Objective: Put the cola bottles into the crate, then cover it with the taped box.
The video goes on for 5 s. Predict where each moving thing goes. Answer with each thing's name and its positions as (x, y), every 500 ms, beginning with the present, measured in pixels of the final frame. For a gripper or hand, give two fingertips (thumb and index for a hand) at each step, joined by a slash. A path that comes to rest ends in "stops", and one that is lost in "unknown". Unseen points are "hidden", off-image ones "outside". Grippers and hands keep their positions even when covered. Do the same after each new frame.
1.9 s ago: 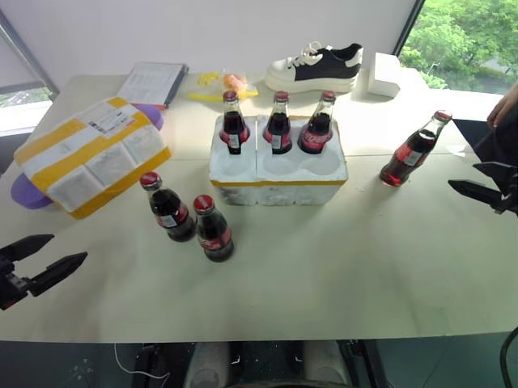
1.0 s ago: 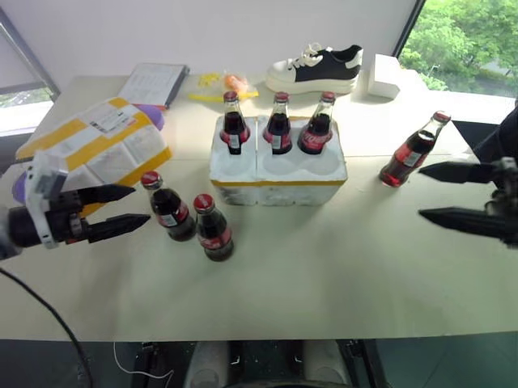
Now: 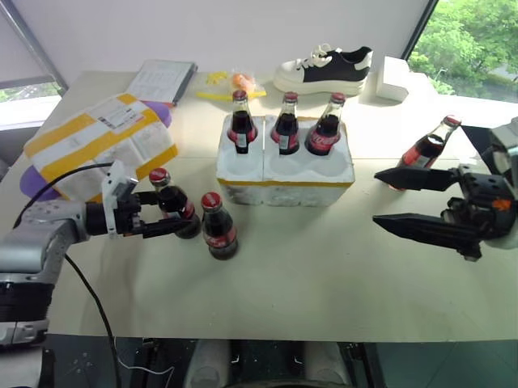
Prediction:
glass cola bottle: (176, 205) (172, 201) (202, 115) (256, 100) (284, 99) (295, 119) (298, 137) (301, 148) stops
left gripper: (180, 196)/(193, 221) (178, 192)/(184, 213) (208, 111)/(216, 137) (259, 95)/(267, 121) (287, 95)/(294, 119) (294, 111)/(301, 136) (281, 115)/(286, 143) (242, 112)/(244, 142) (182, 166)/(176, 202) (200, 203)/(205, 241) (222, 209)/(222, 248)
right gripper: (374, 175)/(372, 218) (374, 174)/(371, 216) (386, 178)/(380, 216) (405, 185)/(388, 221) (417, 181)/(394, 214) (418, 178)/(394, 209) (417, 175)/(393, 205) (411, 172)/(388, 201) (397, 175)/(382, 204) (393, 177)/(382, 213) (395, 174)/(383, 209)
human hand: outside outside outside outside outside outside outside (464, 125)/(471, 142) (467, 135)/(478, 151) (467, 135)/(475, 148) (465, 131)/(474, 146)

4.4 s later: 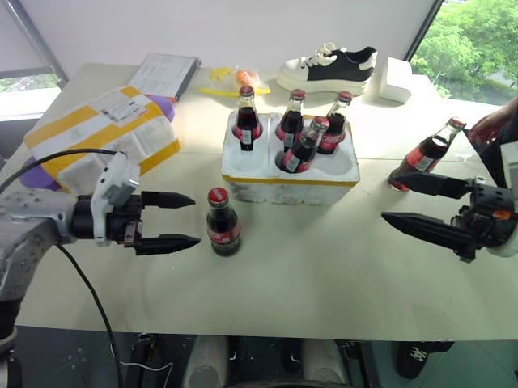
glass cola bottle: (302, 148) (302, 148) (304, 148) (306, 149) (306, 149) (303, 149) (297, 150) (292, 148) (290, 148) stops
glass cola bottle: (223, 225) (223, 225) (215, 196) (197, 114) (232, 120) (248, 132) (250, 146) (243, 146) (242, 146) stops
glass cola bottle: (426, 156) (426, 156) (428, 157) (431, 158) (431, 158) (431, 158) (431, 158) (425, 156) (422, 155) (421, 155) (418, 145)
left gripper: (196, 202)/(202, 240) (218, 208)/(219, 247) (220, 186)/(223, 220) (209, 113)/(219, 141) (241, 117)/(249, 141) (249, 124)/(258, 148) (242, 133)/(253, 160) (230, 160)/(235, 194) (234, 179)/(242, 215) (234, 176)/(245, 213) (236, 176)/(247, 214)
right gripper: (393, 178)/(381, 214) (394, 174)/(383, 210) (396, 173)/(384, 207) (396, 174)/(382, 206) (394, 180)/(379, 212) (395, 177)/(379, 209) (399, 170)/(381, 201) (439, 162)/(408, 176) (447, 163)/(415, 164) (426, 155)/(400, 158) (409, 145)/(390, 147)
human hand: (468, 136)/(475, 149) (466, 132)/(475, 146) (466, 131)/(476, 147) (471, 133)/(479, 149) (473, 136)/(482, 150) (474, 138)/(483, 152) (476, 141)/(483, 154) (472, 145)/(481, 157) (467, 139)/(476, 153) (463, 131)/(471, 144) (457, 123)/(465, 136)

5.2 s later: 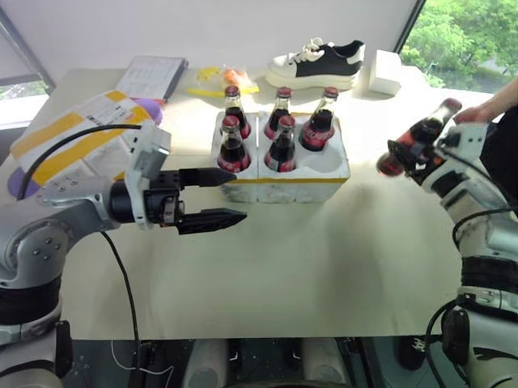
glass cola bottle: (417, 139) (374, 103) (335, 140) (330, 149) (330, 149) (333, 149) stops
white foam box with yellow tape: (92, 149) (92, 149) (92, 149) (92, 149) (92, 149) (95, 146) (99, 142) (113, 88) (134, 15) (291, 31) (300, 108)
left gripper: (237, 176)/(248, 215) (238, 173)/(248, 213) (233, 174)/(244, 213) (207, 163)/(223, 197) (74, 209)/(100, 217) (52, 194)/(72, 213) (61, 171)/(79, 192) (63, 114)/(81, 135) (66, 40)/(84, 63) (198, 39)/(202, 65) (215, 87)/(217, 110)
right gripper: (404, 141)/(388, 141) (360, 110)/(336, 116) (330, 146)/(307, 161) (350, 133)/(316, 154) (373, 111)/(369, 150) (367, 124)/(365, 167) (371, 128)/(367, 174) (384, 130)/(376, 173) (388, 137)/(378, 178) (397, 133)/(382, 172) (400, 133)/(384, 169)
human hand: (454, 119)/(461, 132) (469, 134)/(480, 151) (463, 128)/(474, 150) (463, 125)/(475, 147) outside outside (474, 122)/(481, 136) (469, 124)/(477, 138) (462, 125)/(471, 142) stops

